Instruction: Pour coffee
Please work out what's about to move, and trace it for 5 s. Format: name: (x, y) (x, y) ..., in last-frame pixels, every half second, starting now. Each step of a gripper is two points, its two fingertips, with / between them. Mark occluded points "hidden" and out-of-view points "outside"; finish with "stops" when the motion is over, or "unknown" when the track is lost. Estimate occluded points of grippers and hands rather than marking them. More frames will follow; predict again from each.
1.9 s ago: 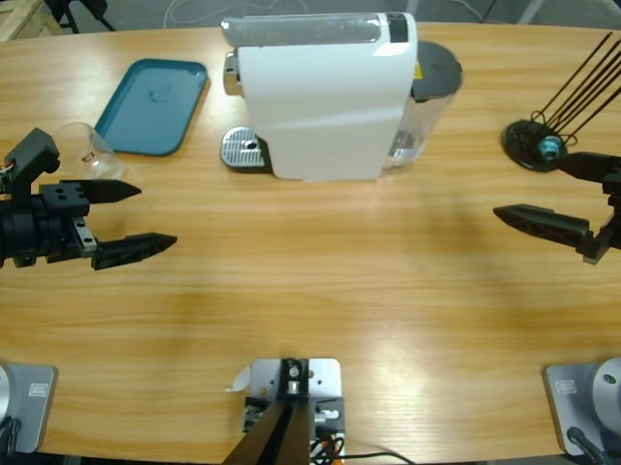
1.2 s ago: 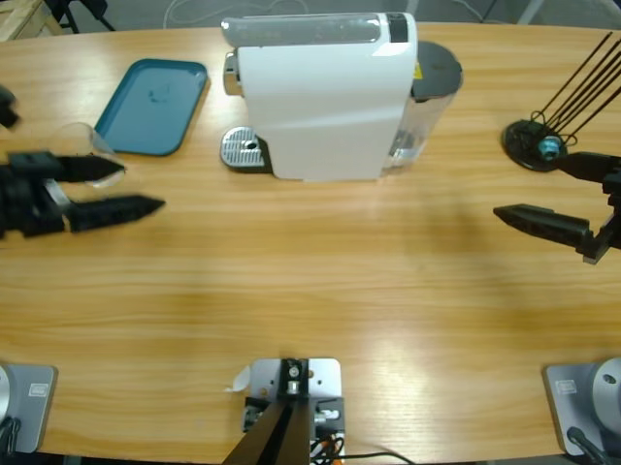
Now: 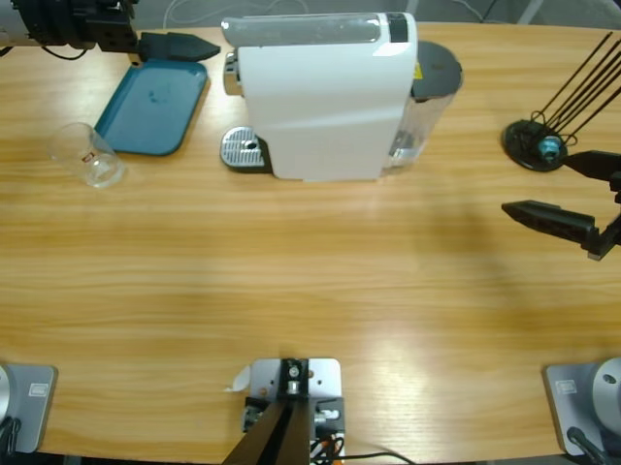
silver coffee machine lever: (301, 30) (301, 30) (302, 26) (304, 19) (306, 13) (356, 13) (366, 12) stops
left gripper: (221, 49)/(218, 48) (226, 34)/(223, 34) (229, 22)/(226, 22) (231, 11)/(229, 11) (233, 0)/(231, 0) outside (76, 10)/(83, 19) (0, 124)/(4, 131) (0, 153)/(17, 163) stops
right gripper: (502, 206)/(560, 160) (502, 206)/(560, 160) (502, 206)/(559, 160) (503, 205)/(557, 161) (505, 203)/(556, 162) (522, 195)/(566, 164) (548, 182)/(582, 167) (590, 124)/(602, 122) (540, 148)/(547, 143) (528, 147)/(536, 141) (526, 147)/(535, 141)

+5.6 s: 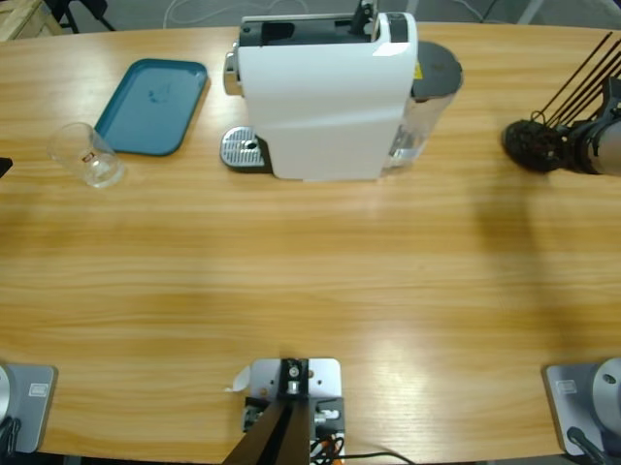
blue coffee capsule: hidden hidden hidden hidden hidden hidden hidden hidden (584, 98) hidden (519, 105)
left gripper: (0, 153)/(13, 162) (0, 153)/(14, 163) (0, 152)/(14, 161) (0, 153)/(15, 162) (0, 153)/(15, 162) (0, 153)/(15, 162) (0, 152)/(15, 161) (0, 152)/(15, 161) (0, 151)/(16, 161) (0, 149)/(28, 171) (32, 161)/(65, 191)
right gripper: (524, 147)/(534, 139) (525, 145)/(535, 139) (525, 147)/(535, 139) (524, 149)/(534, 139) (527, 149)/(536, 139) (525, 148)/(535, 139) (527, 146)/(535, 139) (530, 144)/(536, 139) (574, 107)/(581, 94) outside (506, 130)/(527, 86)

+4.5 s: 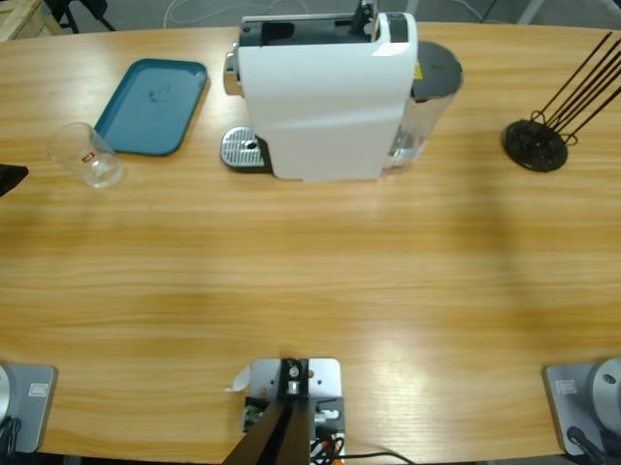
blue coffee capsule: hidden (519, 105) (396, 119) (252, 85) (238, 28) (249, 12) (256, 15) (263, 21) (266, 24) (267, 21) hidden
left gripper: (0, 149)/(28, 171) (32, 161)/(65, 191) (44, 170)/(78, 205) (41, 175)/(75, 209) stops
right gripper: outside (506, 130)/(527, 86) (382, 145)/(393, 94) (255, 105)/(253, 65) (245, 47)/(242, 18) (256, 27)/(253, 4) (262, 30)/(260, 7) (267, 37)/(265, 13) (271, 41)/(269, 17) (270, 41)/(269, 17) (266, 36)/(269, 19)

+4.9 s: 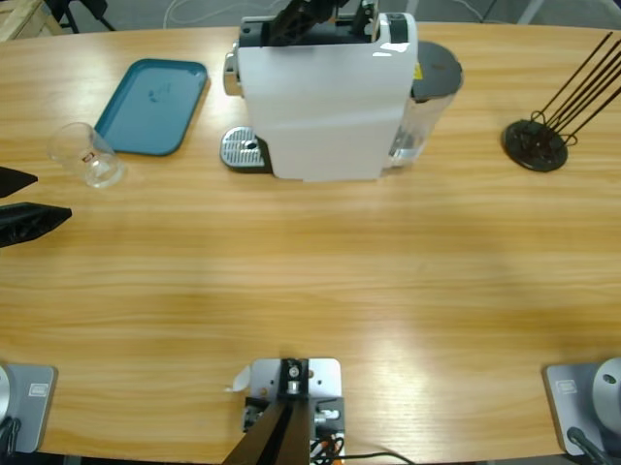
left gripper: (38, 178)/(72, 211) (41, 175)/(74, 208) (60, 143)/(98, 187) (60, 139)/(104, 182) (61, 142)/(105, 184) (63, 143)/(107, 185) (65, 145)/(110, 186) (68, 146)/(113, 187) (72, 149)/(116, 189) (75, 151)/(119, 191) (69, 148)/(116, 181)
right gripper: (268, 44)/(271, 23) (261, 7)/(262, 0) outside outside outside outside outside (243, 41)/(254, 21) (241, 43)/(253, 24) (239, 45)/(253, 26) (317, 95)/(334, 68)

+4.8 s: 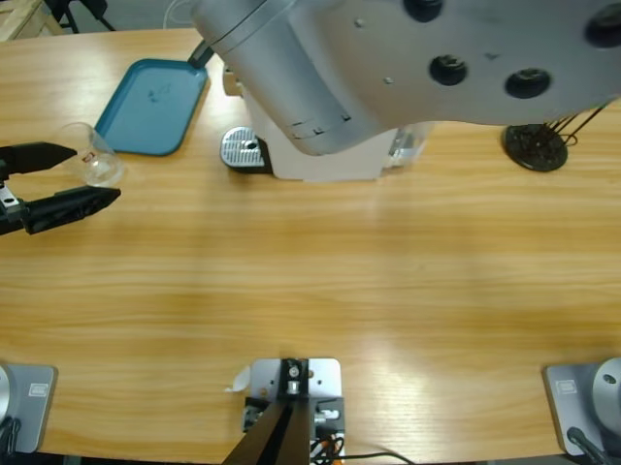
clear glass cup: (85, 155) (85, 155) (85, 155) (84, 154) (83, 152) (83, 152) (87, 152) (98, 150) (135, 143) (171, 136) (208, 130)
left gripper: (78, 152)/(121, 192) (56, 141)/(108, 164) (30, 131)/(93, 142) (15, 132)/(84, 146) (38, 137)/(94, 154) (56, 137)/(106, 156) (73, 137)/(112, 150) (93, 135)/(123, 144) (128, 127)/(158, 141) (164, 120)/(194, 138) (201, 112)/(229, 135)
right gripper: (238, 46)/(252, 27) (435, 168)/(457, 130) (597, 273)/(619, 223) (606, 299)/(619, 253) (604, 302)/(619, 256) (604, 306)/(619, 260) (604, 310)/(619, 264) (604, 314)/(619, 268) stops

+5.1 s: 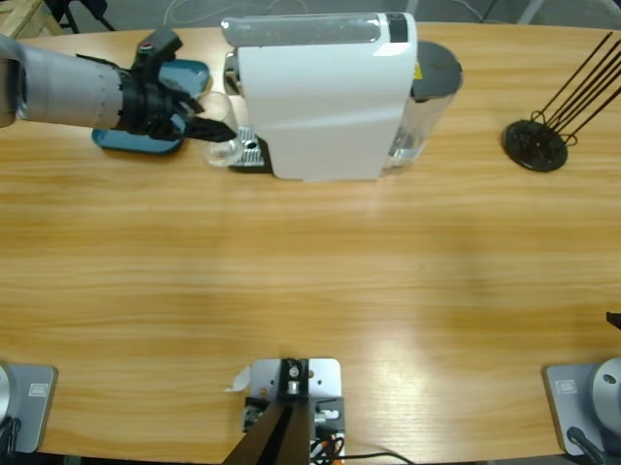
clear glass cup: (216, 130) (233, 127) stops
left gripper: (209, 110)/(237, 135) (227, 106)/(253, 130) (226, 112)/(259, 143) (153, 121)/(195, 153) (104, 140)/(151, 174) (107, 138)/(153, 171) (109, 135)/(156, 168) (111, 134)/(158, 167) (112, 137)/(159, 170) stops
right gripper: (606, 316)/(619, 269) (615, 314)/(619, 269) (615, 313)/(619, 268) (581, 322)/(603, 241) (526, 171)/(557, 129) outside (400, 13)/(406, 7) (400, 6)/(406, 3) (394, 8)/(400, 5) (392, 13)/(397, 8) (388, 14)/(394, 9)

